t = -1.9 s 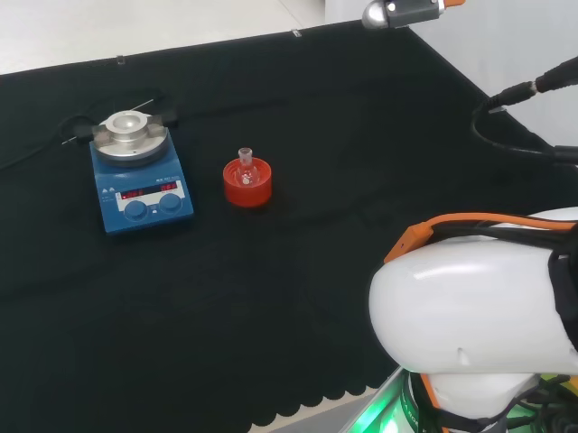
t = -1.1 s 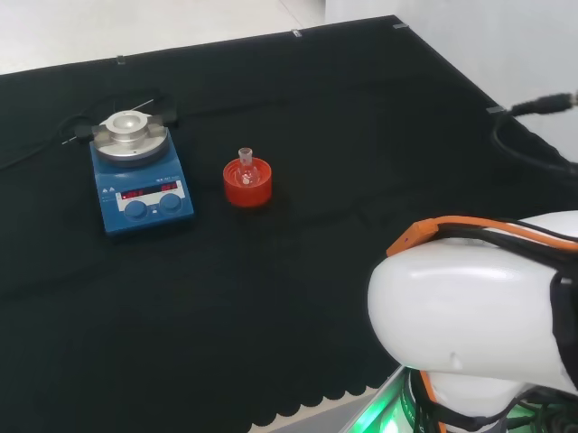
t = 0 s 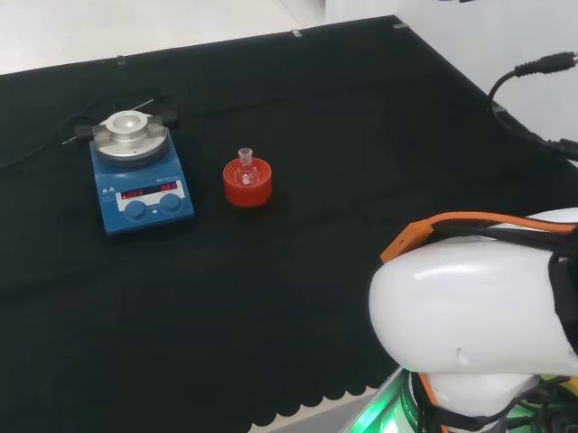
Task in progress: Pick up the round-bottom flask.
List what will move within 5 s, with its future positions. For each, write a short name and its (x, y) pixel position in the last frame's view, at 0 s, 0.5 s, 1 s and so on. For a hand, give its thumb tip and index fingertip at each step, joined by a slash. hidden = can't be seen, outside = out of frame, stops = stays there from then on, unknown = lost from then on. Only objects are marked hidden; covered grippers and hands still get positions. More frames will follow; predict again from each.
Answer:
five-fingered robot hand: outside outside outside outside outside outside (242, 2)/(253, 0) (240, 8)/(251, 0) (238, 13)/(249, 0) (235, 29)/(250, 0) (227, 41)/(244, 8)

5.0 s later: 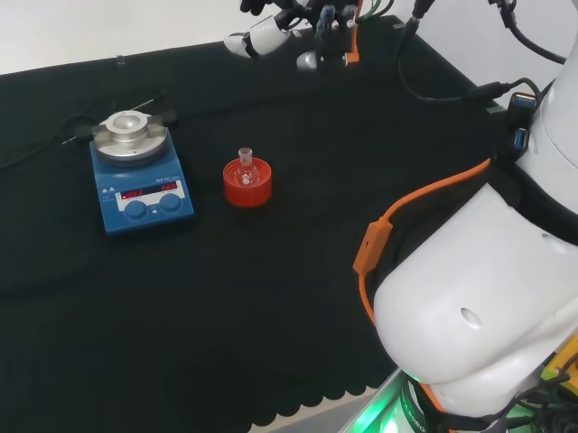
five-fingered robot hand: (227, 41)/(244, 8) (225, 63)/(238, 24) (226, 76)/(237, 33) (224, 84)/(234, 42) (225, 93)/(232, 51) (228, 105)/(233, 70) (229, 115)/(232, 86) (235, 115)/(237, 90) (232, 113)/(234, 89) (227, 103)/(229, 84) (223, 102)/(228, 88)

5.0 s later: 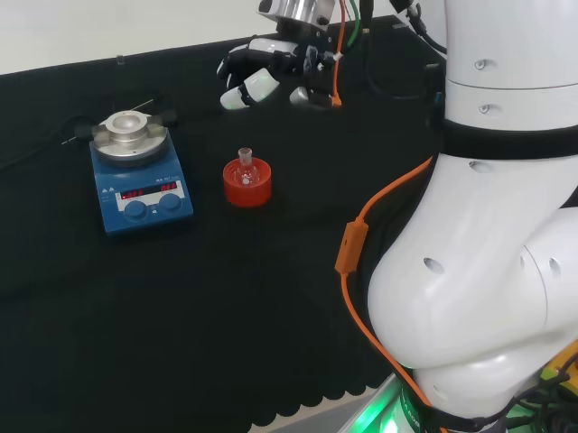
five-fingered robot hand: (223, 102)/(228, 88) (227, 106)/(231, 92) (231, 119)/(235, 98) (230, 134)/(234, 108) (224, 146)/(226, 119) (230, 151)/(231, 123) (239, 152)/(241, 121) (245, 142)/(247, 112) (239, 145)/(241, 116) (241, 159)/(242, 130) (243, 165)/(244, 137)

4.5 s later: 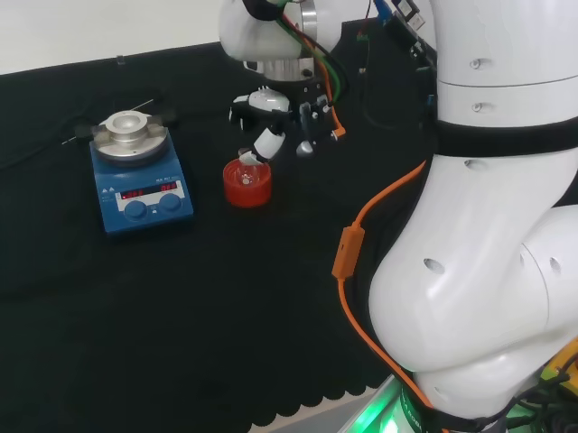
five-fingered robot hand: (241, 159)/(242, 130) (243, 165)/(244, 137) (245, 171)/(247, 144) (245, 176)/(247, 149) (244, 178)/(243, 153) (242, 180)/(240, 156) (241, 179)/(238, 158) (242, 171)/(239, 156) (241, 167)/(239, 153) stops

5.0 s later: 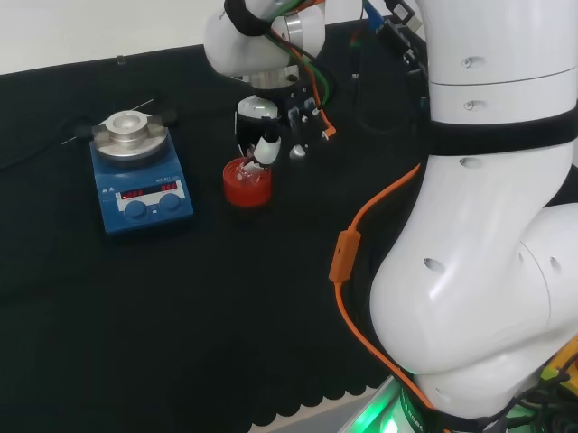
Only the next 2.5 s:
five-fingered robot hand: (245, 167)/(242, 153) (245, 166)/(241, 153) (245, 164)/(239, 152) (245, 163)/(238, 152) (242, 161)/(235, 149) (239, 158)/(232, 146)

